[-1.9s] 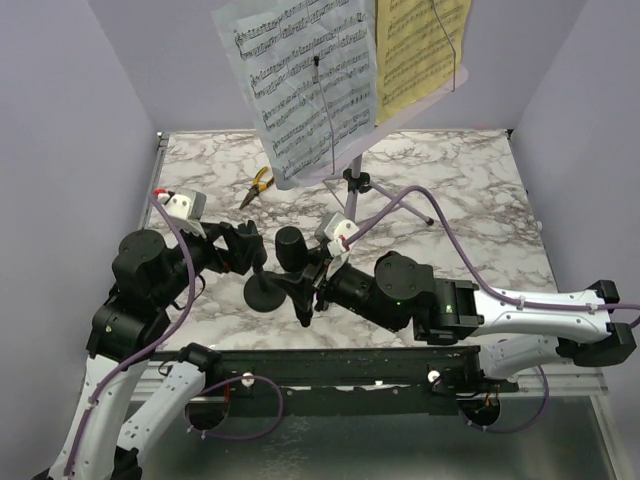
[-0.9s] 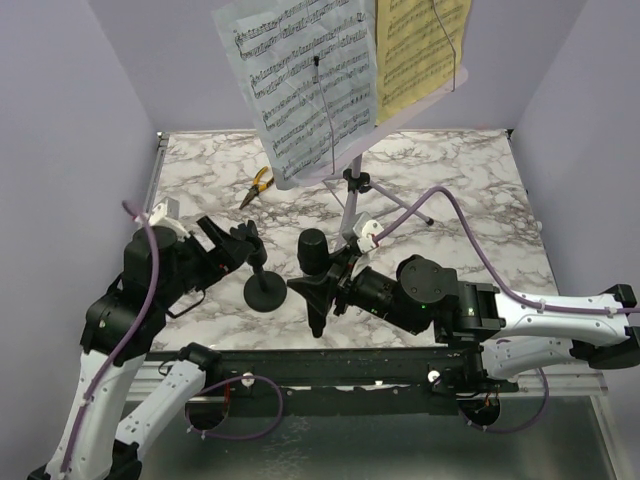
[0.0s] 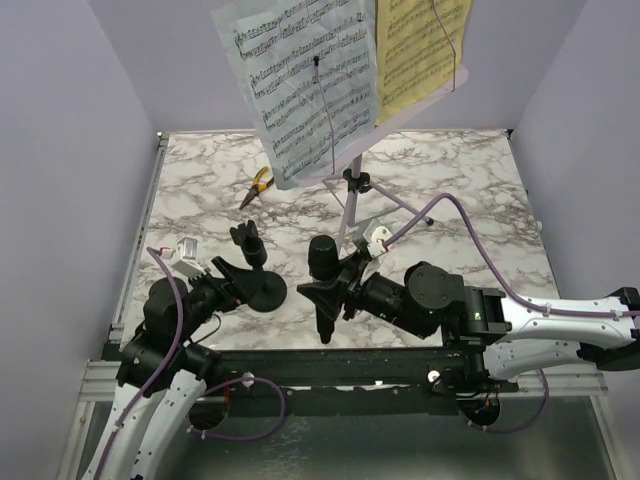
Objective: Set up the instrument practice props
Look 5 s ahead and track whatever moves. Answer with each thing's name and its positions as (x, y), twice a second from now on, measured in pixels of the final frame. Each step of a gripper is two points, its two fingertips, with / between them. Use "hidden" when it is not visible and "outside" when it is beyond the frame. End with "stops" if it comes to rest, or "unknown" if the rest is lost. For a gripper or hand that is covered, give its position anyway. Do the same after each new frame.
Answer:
black microphone: (324, 286) (325, 284) (325, 283) (327, 283) (333, 282) (340, 281) (342, 279) (341, 280) (341, 281) (350, 279) (352, 278)
black round-base microphone stand: (260, 270) (260, 270) (251, 262) (264, 255) (283, 254) (287, 253) stops
robot's left gripper: (250, 279)/(267, 273) (254, 276)/(270, 268) (253, 264)/(262, 261) (265, 258)/(268, 257) (279, 257)/(284, 255) (284, 274)/(312, 270) (294, 282)/(311, 291) (280, 233)/(308, 269) (278, 217)/(301, 254) (269, 201)/(290, 235) (269, 219)/(290, 238)
robot's right gripper: (299, 283)/(309, 270) (301, 281)/(310, 268) (301, 279)/(310, 267) (300, 280)/(310, 268) (309, 278)/(319, 265) (315, 276)/(325, 264) (318, 274)/(328, 262) (318, 275)/(328, 263) (317, 277)/(327, 265) (324, 273)/(334, 262) (327, 273)/(337, 261)

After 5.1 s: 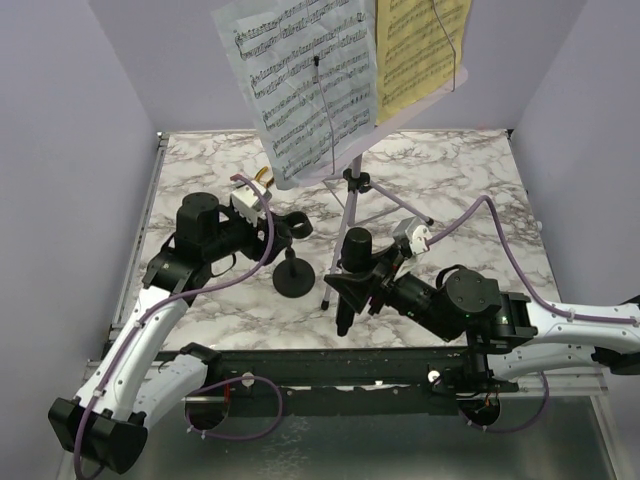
black microphone: (352, 278) (339, 256) (337, 235) (319, 221) (319, 221) (323, 223) (319, 224) (314, 217) (307, 197) (295, 207) (298, 221)
black round-base microphone stand: (291, 255) (294, 260) (298, 270) (292, 275) (289, 269) (288, 268) (288, 268) (288, 269) (287, 271) stops
robot's left gripper: (270, 224)/(289, 239) (279, 236)/(289, 244) (274, 247)/(282, 254) (278, 260)/(278, 260) (265, 251)/(285, 270) (259, 232)/(282, 257) (270, 227)/(285, 258) (276, 230)/(289, 261) (278, 241)/(287, 262) stops
robot's right gripper: (327, 272)/(337, 261) (316, 251)/(328, 240) (312, 229)/(324, 218) (295, 217)/(307, 205) (295, 219)/(306, 207) (298, 221)/(309, 210) (296, 226)/(307, 214) (293, 219)/(304, 207) (279, 191)/(292, 178) (269, 207)/(280, 192) (271, 219)/(281, 205)

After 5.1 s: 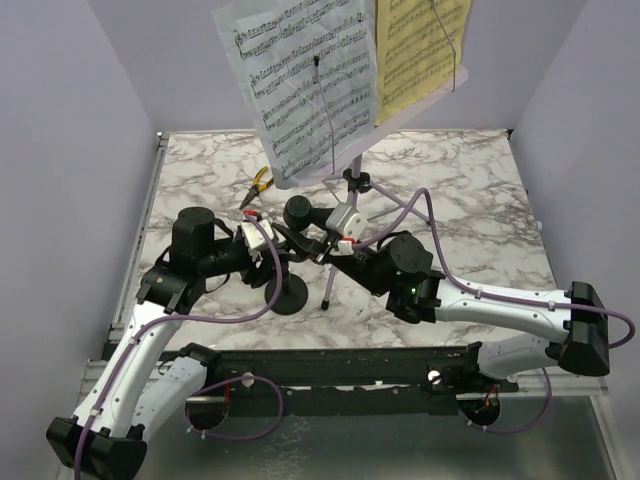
black microphone: (299, 224) (301, 236) (292, 244) (292, 245) (297, 244) (295, 249) (292, 248) (291, 248) (286, 247) (282, 238) (282, 237)
black round-base microphone stand: (284, 275) (282, 283) (281, 289) (281, 290) (282, 290) (282, 293) (284, 296) (284, 294) (285, 288) (285, 285) (278, 288)
robot's left gripper: (280, 246)/(289, 266) (285, 252)/(292, 272) (285, 252)/(297, 285) (286, 259)/(298, 293) (292, 271)/(294, 278) (289, 269)/(294, 282) (289, 266)/(296, 282) (289, 265)/(297, 283) (285, 256)/(294, 275) (284, 243)/(294, 264) (278, 239)/(289, 260)
robot's right gripper: (273, 223)/(284, 208) (277, 234)/(286, 218) (271, 247)/(278, 232) (274, 247)/(282, 232) (278, 250)/(285, 235) (277, 259)/(283, 245) (274, 259)/(281, 243) (298, 259)/(323, 224) (323, 311)/(340, 284) (286, 295)/(307, 270) (279, 290)/(301, 267)

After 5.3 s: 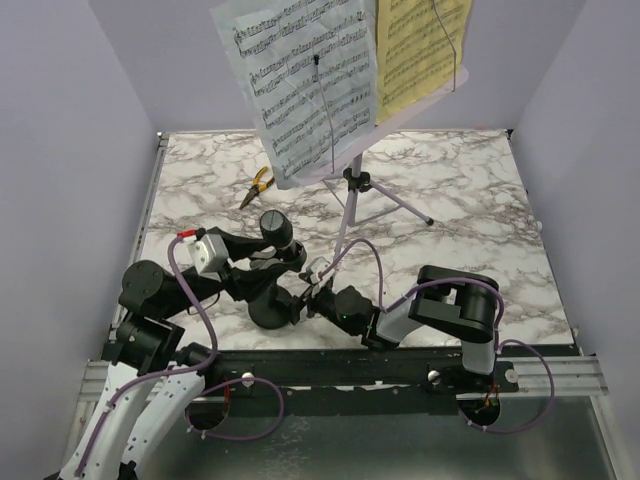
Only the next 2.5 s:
black microphone: (282, 237) (272, 252) (259, 250) (253, 248) stops
robot's left gripper: (276, 244)/(286, 265) (269, 259)/(281, 278) (257, 258)/(272, 277) (237, 248)/(267, 280) (155, 241)/(195, 269) (107, 200)/(149, 215)
robot's right gripper: (277, 296)/(299, 274) (281, 302)/(303, 278) (276, 292)/(301, 266) (320, 272)/(352, 251) (377, 218)/(416, 208) (416, 183)/(455, 173)

